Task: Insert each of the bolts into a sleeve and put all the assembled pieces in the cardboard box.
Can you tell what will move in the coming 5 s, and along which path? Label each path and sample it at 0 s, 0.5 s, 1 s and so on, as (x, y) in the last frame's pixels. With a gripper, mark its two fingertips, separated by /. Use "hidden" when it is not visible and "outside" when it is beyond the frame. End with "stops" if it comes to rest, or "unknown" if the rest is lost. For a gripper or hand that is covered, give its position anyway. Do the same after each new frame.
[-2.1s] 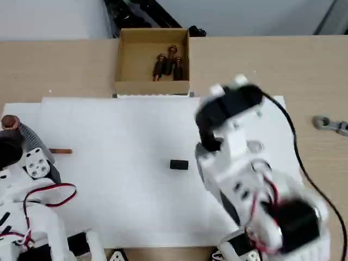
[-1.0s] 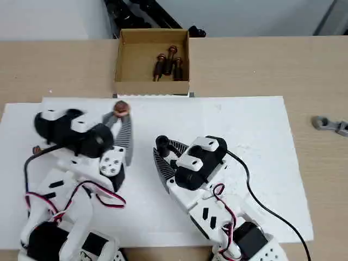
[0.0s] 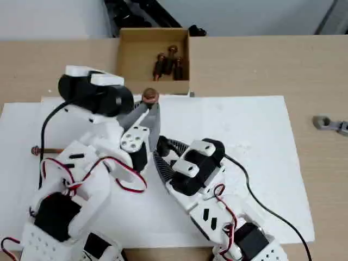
copper bolt: (151, 105) (153, 105) (154, 105) (156, 105) (158, 108) (160, 110) (156, 108) (158, 109) (160, 112) (161, 114) (162, 116)
left gripper: (145, 102)/(157, 102) (147, 102)/(159, 102) (149, 102)/(161, 103) (151, 103)/(163, 103) (153, 105)/(165, 106) (155, 107)/(166, 108) (151, 105)/(162, 106) (152, 105)/(164, 106) (155, 109)/(166, 110) (155, 110)/(167, 111) (156, 113)/(169, 114)

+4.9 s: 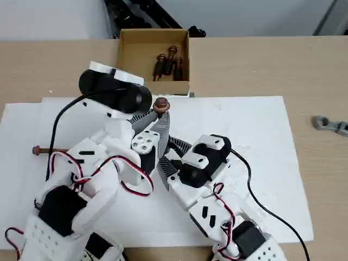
copper bolt: (162, 114) (165, 126) (165, 114) (164, 96) (163, 82) hidden hidden hidden (173, 70) stops
black sleeve: (165, 143) (165, 143) (165, 127) (165, 106) (165, 90) hidden hidden hidden (173, 71) stops
left gripper: (156, 111)/(167, 112) (158, 120)/(177, 124) (137, 120)/(153, 124) (111, 118)/(121, 121) (87, 118)/(94, 120) (77, 125)/(84, 126) (64, 132)/(73, 133) (48, 143)/(61, 141) (38, 149)/(52, 139) (39, 157)/(53, 140) (43, 163)/(56, 144)
right gripper: (158, 146)/(171, 138) (158, 146)/(171, 138) (158, 129)/(171, 121) (158, 107)/(171, 101) (159, 86)/(171, 81) (162, 70)/(173, 67) (165, 61)/(177, 58) (168, 63)/(181, 59) (178, 74)/(192, 69) (193, 97)/(207, 90) (201, 115)/(213, 108)

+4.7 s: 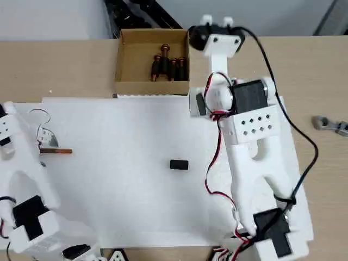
copper bolt: (52, 151) (52, 151) (52, 150) (52, 148) (51, 148) (51, 148) (47, 145) (40, 138) (11, 123) hidden hidden
left gripper: (41, 162)/(55, 143) (44, 164)/(56, 144) (47, 164)/(57, 144) (47, 160)/(56, 145) (45, 156)/(52, 144) (43, 152)/(48, 143) (39, 146)/(43, 139) (30, 135)/(35, 130) (6, 121)/(9, 115) (0, 125)/(1, 121) (0, 139)/(0, 136)
right gripper: (200, 108)/(212, 101) (201, 119)/(214, 112) (202, 126)/(215, 119) (202, 126)/(214, 119) (201, 127)/(213, 120) (199, 127)/(212, 120) (198, 128)/(211, 120) (198, 128)/(211, 120) (188, 154)/(201, 143) (184, 177)/(197, 163) (175, 176)/(188, 160)

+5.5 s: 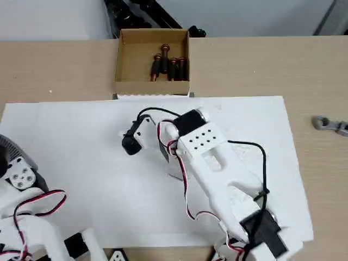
copper bolt: hidden hidden hidden hidden hidden (3, 139) (17, 129) (48, 114) (81, 111) (120, 103) (166, 88)
black sleeve: hidden hidden hidden hidden hidden hidden hidden (193, 125) (187, 135) (183, 141) (182, 141)
left gripper: (0, 136)/(0, 134) (0, 136)/(0, 134) (0, 136)/(0, 134) (0, 136)/(0, 134) (0, 136)/(0, 134) (0, 137)/(3, 134) (12, 127)/(20, 123) (41, 110)/(53, 106) (74, 106)/(87, 103) (113, 99)/(127, 97) (161, 86)/(175, 85)
right gripper: (175, 176)/(186, 160) (175, 176)/(186, 159) (176, 174)/(185, 159) (176, 171)/(182, 159) (176, 167)/(182, 157) (175, 157)/(182, 147) (173, 136)/(184, 128) (184, 129)/(198, 121) (178, 136)/(192, 129) (174, 141)/(189, 133) (174, 141)/(188, 133)

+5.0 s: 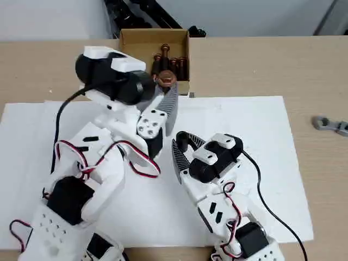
copper bolt: (166, 88) (180, 97) (180, 103) (181, 106) (182, 108) (181, 110) (179, 116) (180, 129) (181, 139) hidden hidden
black sleeve: (182, 141) (183, 141) (183, 141) (183, 141) (183, 141) (182, 142) (182, 142) (182, 142) (179, 134) (168, 99) (157, 64)
left gripper: (161, 86)/(175, 85) (174, 93)/(188, 95) (175, 99)/(189, 100) (176, 102)/(190, 103) (176, 104)/(190, 105) (175, 107)/(189, 107) (173, 111)/(187, 113) (170, 121)/(191, 127) (160, 128)/(184, 136) (117, 126)/(133, 131) (73, 125)/(82, 127)
right gripper: (174, 141)/(188, 133) (175, 141)/(189, 132) (175, 141)/(189, 133) (175, 141)/(189, 133) (175, 141)/(189, 133) (176, 142)/(189, 134) (176, 142)/(189, 134) (175, 141)/(188, 132) (172, 133)/(186, 123) (162, 98)/(175, 91) (151, 63)/(163, 58)

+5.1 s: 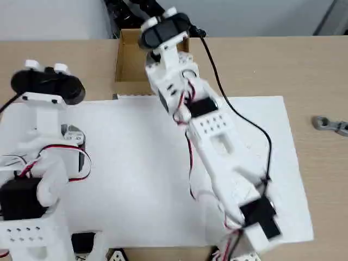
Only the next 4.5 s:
copper bolt: hidden (175, 60) hidden hidden (177, 69) stops
black sleeve: (155, 57) hidden hidden hidden hidden (177, 66) stops
left gripper: (65, 125)/(72, 126) (70, 145)/(77, 146) (71, 152)/(78, 153) (71, 152)/(78, 153) (71, 152)/(78, 153) (74, 152)/(80, 153) (81, 152)/(87, 152) (88, 152)/(94, 152) (90, 156)/(96, 157) (90, 156)/(96, 157)
right gripper: (148, 56)/(161, 52) (169, 63)/(181, 59) (169, 69)/(181, 65) (169, 69)/(184, 64) (180, 73)/(193, 68) (199, 95)/(209, 90) (210, 131)/(218, 128) (222, 168)/(228, 166) (215, 170)/(220, 167) (207, 174)/(212, 171)

